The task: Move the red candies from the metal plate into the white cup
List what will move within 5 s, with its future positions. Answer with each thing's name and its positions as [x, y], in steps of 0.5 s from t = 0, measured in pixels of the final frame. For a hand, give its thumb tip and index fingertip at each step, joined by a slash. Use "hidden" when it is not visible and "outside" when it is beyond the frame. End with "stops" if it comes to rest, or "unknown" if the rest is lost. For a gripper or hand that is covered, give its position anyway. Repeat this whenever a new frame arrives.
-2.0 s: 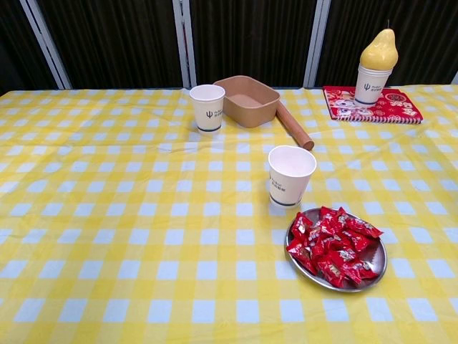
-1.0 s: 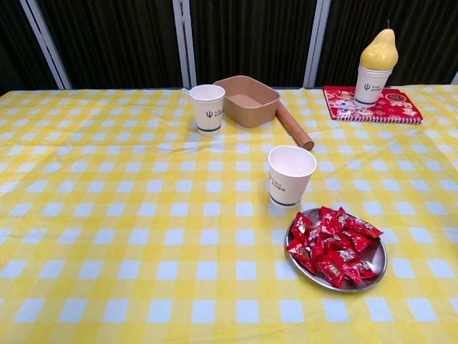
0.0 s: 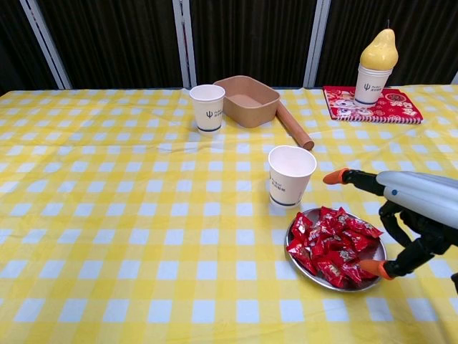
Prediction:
red wrapped candy: [331, 244] [331, 244] [331, 244] [330, 247] [329, 244] [332, 245] [331, 247] [329, 240] [328, 230] [327, 216] [316, 181]
red wrapped candy: [301, 227] [301, 227] [301, 227] [302, 228] [300, 229] [303, 234] [313, 242] [301, 241] [304, 235] stops
red wrapped candy: [301, 255] [301, 255] [301, 255] [301, 255] [301, 254] [301, 254] [312, 259] [313, 262] [308, 262] stops
red wrapped candy: [318, 234] [318, 234] [318, 234] [318, 236] [318, 235] [321, 236] [328, 237] stops
red wrapped candy: [332, 219] [332, 219] [339, 222] [342, 226] [339, 224] [341, 223] [344, 224] [343, 221] [343, 229] stops
red wrapped candy: [356, 240] [356, 240] [356, 240] [358, 243] [357, 242] [358, 242] [359, 243] [361, 244] [365, 246] stops
red wrapped candy: [330, 270] [329, 269] [331, 269] [331, 267] [328, 262] [328, 259] [334, 259] [336, 259] [341, 266] [346, 280] [346, 280]
red wrapped candy: [347, 269] [347, 269] [347, 269] [347, 271] [346, 269] [348, 267] [349, 265] [353, 266] [354, 299] [342, 312] [342, 312]
red wrapped candy: [361, 270] [361, 270] [361, 270] [361, 270] [361, 269] [365, 266] [370, 265] [371, 267] [390, 292] stops
five-fingered robot hand: [359, 264]/[323, 180] [335, 277]/[305, 198] [337, 276]/[310, 204] [331, 277]/[308, 207] [324, 274]/[303, 209] [321, 264]/[309, 226] [321, 256]/[322, 240] [320, 248]/[322, 233] [318, 238]/[321, 224] [317, 224]/[320, 209] [307, 188]/[310, 174]

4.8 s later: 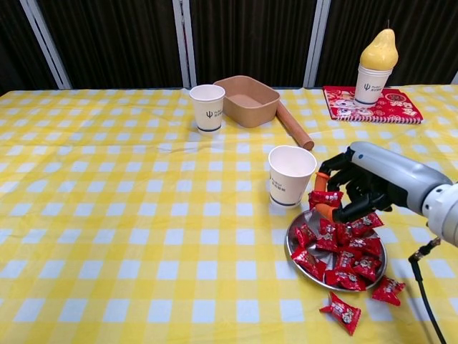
red wrapped candy: [326, 199] [302, 154] [275, 131] [277, 130] [288, 134] [293, 142] [290, 183] stops
five-fingered robot hand: [316, 206]/[319, 192] [293, 162]/[297, 148] [267, 138]/[271, 125] [270, 136]/[274, 123] [281, 140]/[284, 128] [285, 149]/[286, 136] [286, 151]/[280, 140] [281, 148]/[270, 126] [325, 136]/[306, 102] [363, 189]/[337, 152] [369, 235]/[342, 193]

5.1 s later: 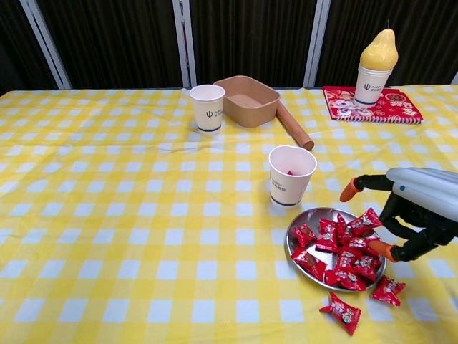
red wrapped candy: [308, 263] [308, 263] [308, 262] [306, 259] [301, 249] stops
red wrapped candy: [327, 235] [327, 235] [327, 235] [326, 236] [321, 229] [339, 248] [341, 256] [331, 239] [321, 199] [299, 154] [284, 140]
red wrapped candy: [343, 229] [343, 229] [343, 229] [341, 230] [337, 224] [350, 234] [353, 241] [342, 239] [334, 238] stops
red wrapped candy: [365, 222] [364, 223] [363, 225] [361, 226] [356, 223] [360, 226] [359, 230] [355, 230] stops
red wrapped candy: [365, 246] [365, 246] [365, 246] [366, 246] [365, 243] [370, 246] [371, 249] [371, 256] stops
red wrapped candy: [347, 259] [347, 259] [347, 259] [345, 255] [339, 245] [355, 250] [361, 254] [352, 241] hidden hidden hidden
red wrapped candy: [367, 267] [367, 267] [367, 267] [364, 265] [360, 259] [366, 262] [365, 264] [354, 248] [346, 209] [323, 164] [307, 150]
red wrapped candy: [346, 280] [346, 280] [345, 279] [341, 275] [336, 266] [337, 271] [328, 270] [324, 267] stops
five-fingered robot hand: [369, 244]/[341, 201] [371, 281]/[336, 216] [362, 287]/[329, 221] [349, 287]/[321, 224] [343, 279]/[319, 218] [350, 275]/[335, 236] [345, 270]/[339, 247] [333, 252]/[328, 231] [322, 213]/[319, 191] [301, 167]/[298, 146] [285, 152]/[285, 134]

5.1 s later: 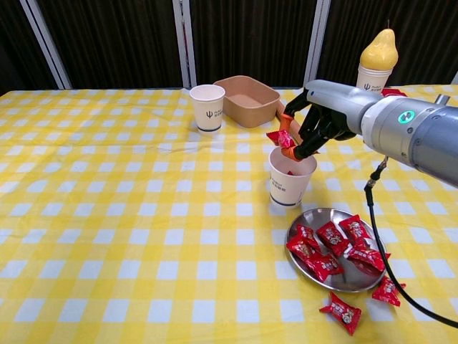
red wrapped candy: [307, 237] [307, 237] [307, 237] [307, 237] [307, 237] [307, 237] [307, 237] [307, 237] [307, 237] [316, 241] [324, 232]
red wrapped candy: [303, 252] [303, 252] [303, 252] [303, 252] [303, 252] [303, 252] [303, 252] [303, 252] [303, 252] [305, 249] [323, 246]
red wrapped candy: [281, 138] [285, 141] [289, 150] [294, 167] stops
red wrapped candy: [324, 267] [324, 267] [324, 267] [324, 267] [324, 267] [324, 267] [324, 267] [324, 267] [323, 264] [320, 265] [311, 266]
five-fingered robot hand: [282, 150]/[283, 133] [286, 153]/[286, 136] [289, 153]/[286, 139] [292, 147]/[282, 141] [293, 142]/[278, 130] [315, 196]/[295, 167] [324, 254]/[301, 208] [328, 272]/[306, 224] [328, 272]/[308, 226] [325, 271]/[315, 236] [323, 256]/[323, 239]

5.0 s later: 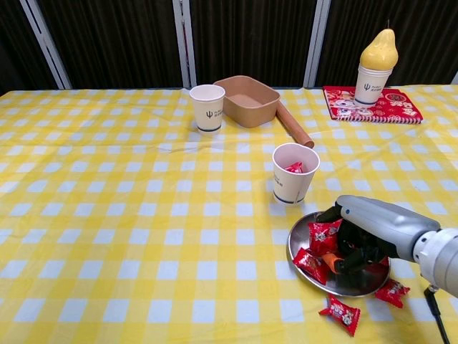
red wrapped candy: [324, 232] [325, 193] [326, 136] [306, 125] [281, 157] stops
red wrapped candy: [323, 246] [326, 208] [325, 152] [307, 138] [305, 138] [299, 163] stops
red wrapped candy: hidden [348, 230] [348, 228] [348, 228] [348, 228] [348, 228] [348, 228] [348, 228] [350, 231] [359, 240] [366, 248]
red wrapped candy: [369, 255] [369, 254] [369, 254] [369, 254] [369, 254] [369, 254] [369, 254] [369, 254] [370, 254] [374, 253] [375, 247]
red wrapped candy: [311, 266] [311, 266] [311, 266] [311, 266] [311, 266] [311, 266] [311, 266] [311, 266] [311, 266] [314, 266] [320, 273]
five-fingered robot hand: [323, 256]/[323, 239] [326, 216]/[325, 200] [325, 160]/[324, 144] [306, 147]/[305, 133] [304, 149]/[297, 145] [301, 156]/[288, 148] [313, 176]/[297, 158] [346, 234]/[327, 204] [359, 259]/[340, 226] [365, 263]/[353, 239] [365, 256]/[362, 244]

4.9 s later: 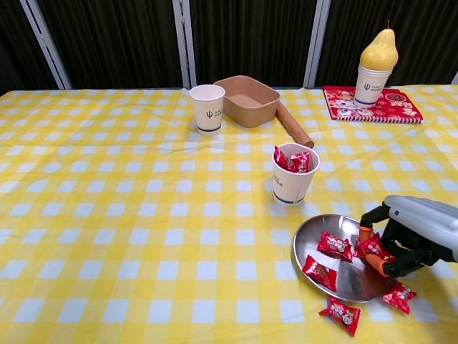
red wrapped candy: [376, 248] [370, 244] [357, 200] [323, 153] [305, 147] [299, 148] [298, 155] [298, 163] stops
five-fingered robot hand: [366, 257]/[363, 245] [359, 252]/[357, 241] [344, 208]/[344, 197] [313, 162]/[313, 151] [297, 156]/[294, 147] [291, 158]/[281, 140] [286, 159]/[273, 132] [296, 178]/[278, 149] [340, 238]/[320, 206] [357, 260]/[338, 229] [364, 263]/[352, 238]

